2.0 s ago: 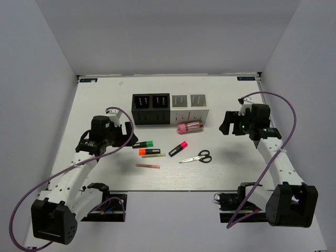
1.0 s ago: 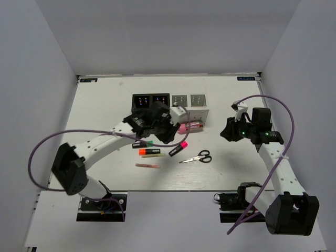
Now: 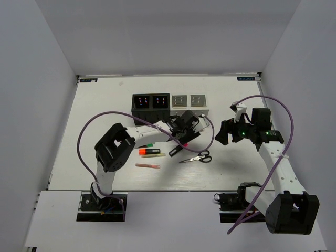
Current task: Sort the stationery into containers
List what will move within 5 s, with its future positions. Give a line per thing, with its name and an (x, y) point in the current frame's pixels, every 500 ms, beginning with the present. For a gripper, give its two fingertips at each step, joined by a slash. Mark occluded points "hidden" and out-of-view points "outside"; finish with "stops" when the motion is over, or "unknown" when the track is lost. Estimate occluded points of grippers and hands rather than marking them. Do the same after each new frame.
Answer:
clear tube with pink cap: hidden hidden hidden hidden hidden hidden (183, 135) (182, 135) (182, 134) (179, 135) (175, 130)

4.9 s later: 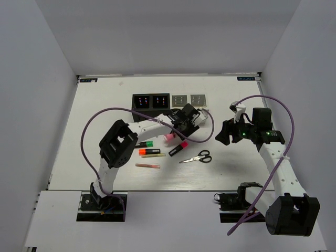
clear tube with pink cap: (176, 133) (170, 122) (158, 112) (143, 97) (143, 91) (144, 93) (144, 95) (144, 96) (141, 102) stops
robot's left gripper: (179, 127)/(184, 135) (172, 115)/(180, 122) (160, 104)/(169, 110) (139, 87)/(149, 89) (141, 85)/(150, 85) (143, 85)/(151, 86) (144, 88)/(151, 90) (144, 90)/(151, 92) (142, 88)/(151, 90) (140, 93)/(142, 94) (147, 141)/(149, 144)
robot's right gripper: (216, 137)/(225, 132) (214, 138)/(221, 134) (212, 140)/(220, 134) (213, 138)/(216, 135) (212, 140)/(213, 139) (210, 143)/(211, 142) (209, 148)/(212, 139) (209, 149)/(212, 140) (209, 149)/(212, 139) (208, 149)/(212, 139) (208, 149)/(209, 142)

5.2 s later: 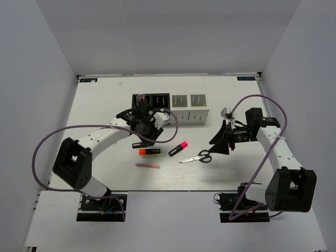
green-capped highlighter: (143, 144) (143, 144) (143, 144) (142, 145) (142, 144) (142, 145) hidden hidden (162, 102) (158, 106) (157, 106)
robot's left gripper: (150, 139)/(154, 144) (150, 137)/(154, 144) (149, 137)/(152, 145) (147, 137)/(151, 145) (148, 139)/(151, 144) (148, 140)/(150, 143) (158, 115)/(161, 118) (167, 84)/(171, 86) (162, 84)/(167, 86) (163, 89)/(163, 89) (176, 136)/(184, 143)
robot's right gripper: (208, 150)/(209, 143) (209, 151)/(209, 143) (209, 152)/(209, 143) (209, 152)/(209, 144) (209, 154)/(209, 145) (209, 156)/(209, 144) (209, 149)/(209, 148) (208, 153)/(211, 141) (208, 153)/(211, 140) (208, 153)/(211, 141) (209, 146)/(216, 138)

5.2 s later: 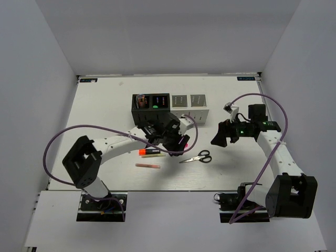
pink-capped highlighter: (178, 149) (178, 149) (178, 149) (177, 137) (176, 114) (167, 98) (164, 94) hidden hidden hidden hidden
robot's left gripper: (175, 145)/(182, 153) (179, 143)/(186, 150) (180, 142)/(187, 148) (181, 143)/(185, 146) (178, 109)/(182, 111) (165, 83)/(170, 85) (162, 84)/(166, 85) (155, 88)/(167, 90) (161, 99)/(166, 102) (147, 145)/(150, 149) (150, 145)/(153, 152)
robot's right gripper: (211, 142)/(220, 135) (212, 140)/(222, 133) (212, 140)/(223, 134) (212, 140)/(222, 133) (214, 140)/(214, 140) stops

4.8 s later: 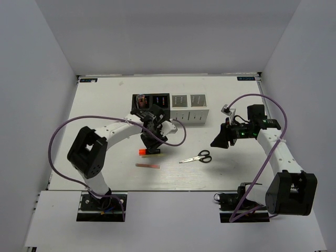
orange-capped highlighter: (150, 152) (150, 152) (149, 152) (149, 151) (149, 151) (151, 151) (154, 147) hidden hidden hidden (160, 102)
robot's left gripper: (149, 145)/(153, 152) (151, 142)/(154, 149) (150, 145)/(153, 153) (149, 148)/(152, 156) (149, 148)/(152, 155) (153, 149)/(155, 153) (157, 140)/(159, 144) (165, 96)/(169, 99) (158, 81)/(162, 82) (157, 88)/(162, 89) (155, 88)/(167, 89)

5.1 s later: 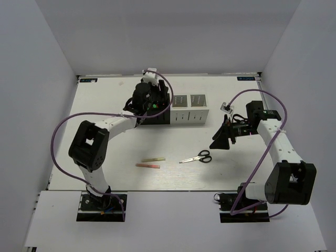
thin yellow pen: (153, 159) (153, 159) (153, 159) (153, 159) (153, 159) (153, 159) (153, 159) (154, 160) (156, 159) (161, 150) (163, 141)
robot's left gripper: (158, 86)/(167, 88) (171, 118)/(176, 122) (142, 158)/(143, 158) (96, 146)/(114, 144) (75, 154)/(93, 146) (76, 154)/(94, 146) stops
robot's right gripper: (209, 146)/(212, 139) (211, 134)/(211, 134) (207, 146)/(209, 138) (174, 142)/(174, 142) (147, 156)/(147, 153) (151, 163)/(150, 159) (150, 163)/(150, 159) (150, 163)/(150, 161) (152, 162)/(152, 162) (159, 151)/(160, 151) (160, 137)/(160, 137)

